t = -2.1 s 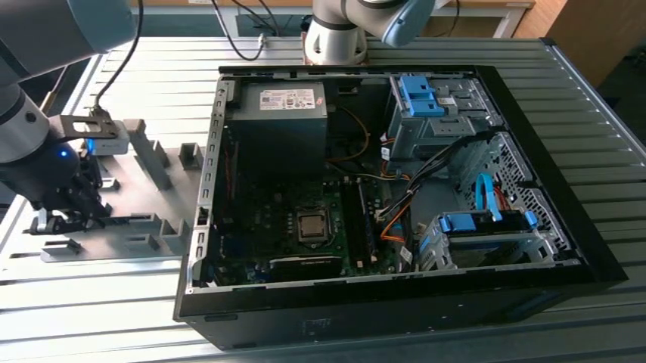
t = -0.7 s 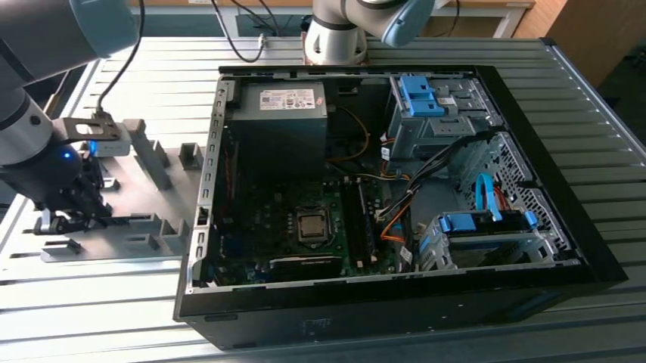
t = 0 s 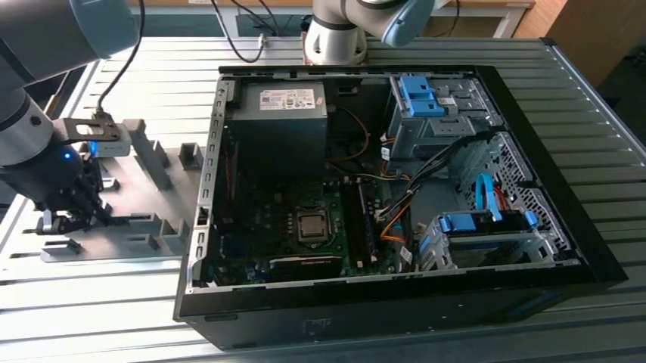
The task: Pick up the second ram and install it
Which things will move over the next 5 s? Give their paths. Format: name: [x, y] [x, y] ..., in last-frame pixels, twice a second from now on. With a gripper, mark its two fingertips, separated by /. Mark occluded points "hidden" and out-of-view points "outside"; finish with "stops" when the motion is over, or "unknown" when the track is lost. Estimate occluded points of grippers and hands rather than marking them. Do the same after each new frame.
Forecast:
RAM stick: [104, 224] [104, 224] [103, 223] [101, 221] [98, 219] [94, 215] [91, 213] [86, 207] [83, 202] stops
gripper: [104, 229]/[103, 234] [104, 231]/[103, 233] [104, 231]/[103, 233] [103, 230]/[102, 232] [100, 228]/[100, 230] [97, 225]/[96, 227] [94, 222]/[93, 224] [91, 219]/[90, 221] [84, 213]/[83, 215] [81, 211]/[80, 213] [80, 209]/[78, 211]

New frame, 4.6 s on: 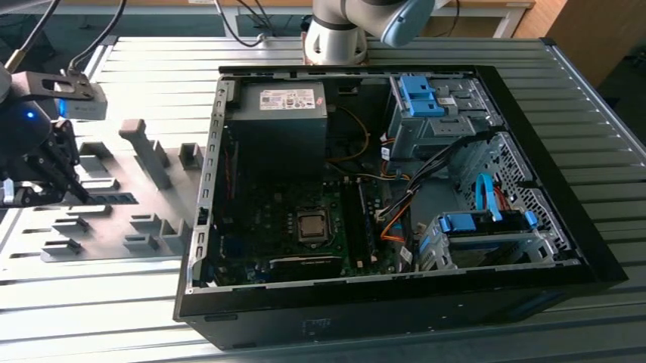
RAM stick: [81, 200] [79, 198] [78, 196] [77, 194] [75, 192] [73, 189] [70, 187] [68, 185] [64, 181] [61, 178] [58, 174]
gripper: [81, 210]/[80, 213] [80, 209]/[78, 211] [78, 208]/[77, 210] [77, 207]/[76, 209] [75, 205]/[74, 207] [72, 202]/[71, 205] [69, 199]/[68, 202] [65, 196]/[64, 199] [62, 193]/[61, 196] [59, 191]/[58, 193] [56, 188]/[54, 190]

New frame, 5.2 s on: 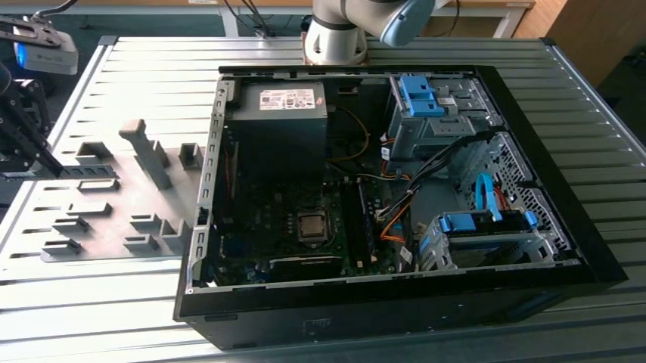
RAM stick: [57, 172] [53, 170] [49, 166] [45, 161] [40, 156] [34, 150] [28, 144] [23, 139] [19, 134] [15, 129] [11, 124]
gripper: [54, 186]/[53, 189] [50, 183]/[49, 186] [46, 179]/[45, 182] [42, 176]/[41, 178] [37, 171]/[36, 174] [32, 166]/[30, 169] [26, 161]/[24, 164] [20, 155]/[19, 158] [14, 149]/[12, 152] [6, 142]/[4, 145] [1, 137]/outside

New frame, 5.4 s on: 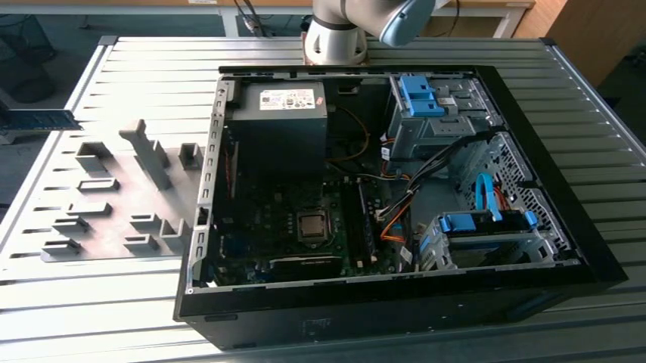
RAM stick: [8, 120] [17, 120] [26, 119] [34, 119] [46, 119] [57, 119] [72, 118] [83, 118] [94, 117] [106, 117] [118, 117]
gripper: [1, 137]/outside [6, 137]/[4, 140] [17, 136]/[15, 139] [28, 136]/[26, 138] [40, 135]/[39, 138] [51, 134]/[50, 137] [63, 134]/[62, 137] [75, 133]/[74, 136] [87, 133]/[86, 135] [98, 132]/[97, 135] [109, 132]/[108, 134]

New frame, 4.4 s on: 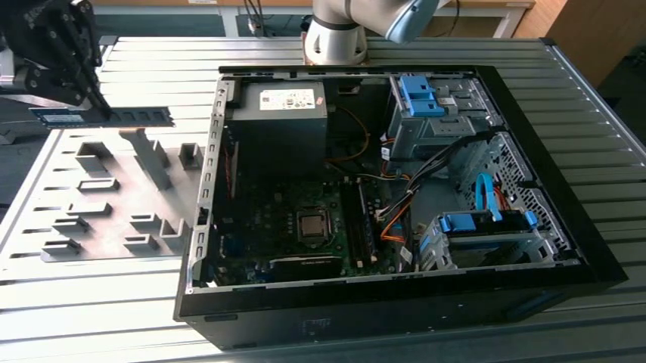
RAM stick: [103, 117] [116, 117] [129, 116] [142, 116] [154, 116] [169, 116] [186, 115] [202, 114] [215, 114] [232, 113] [250, 112]
gripper: [96, 132]/[95, 135] [107, 132]/[106, 134] [118, 131]/[117, 134] [131, 130]/[129, 133] [144, 130]/[144, 132] [161, 129]/[160, 132] [177, 128]/[176, 131] [193, 127]/[193, 130] [209, 126]/[209, 129] [225, 126]/[225, 128] [244, 125]/[243, 127]

